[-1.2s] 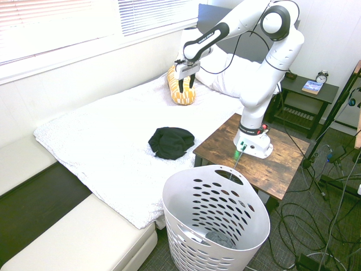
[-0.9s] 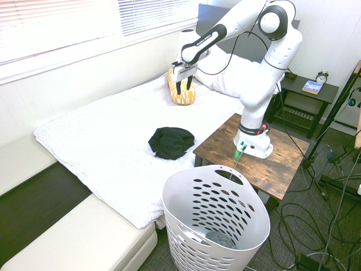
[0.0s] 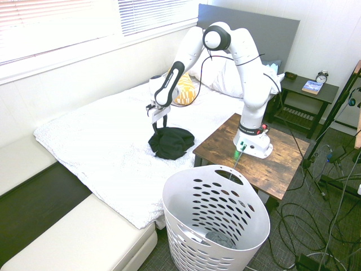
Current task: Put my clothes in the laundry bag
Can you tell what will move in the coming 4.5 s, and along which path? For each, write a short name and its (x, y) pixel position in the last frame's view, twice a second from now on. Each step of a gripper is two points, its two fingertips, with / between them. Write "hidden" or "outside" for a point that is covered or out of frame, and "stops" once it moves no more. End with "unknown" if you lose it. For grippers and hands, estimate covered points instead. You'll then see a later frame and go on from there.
black garment: (171, 143) (172, 143) (172, 143) (172, 143) (171, 143) (156, 126) (174, 116) (188, 146) (219, 194) (210, 216)
robot gripper: (157, 134)/(165, 128) (161, 142)/(169, 136) (165, 144)/(170, 141) (166, 142)/(168, 140) (164, 136)/(166, 134) (157, 102)/(158, 101) (176, 79)/(178, 77) (200, 101)/(200, 99) (221, 161)/(221, 158) (224, 167)/(222, 160)

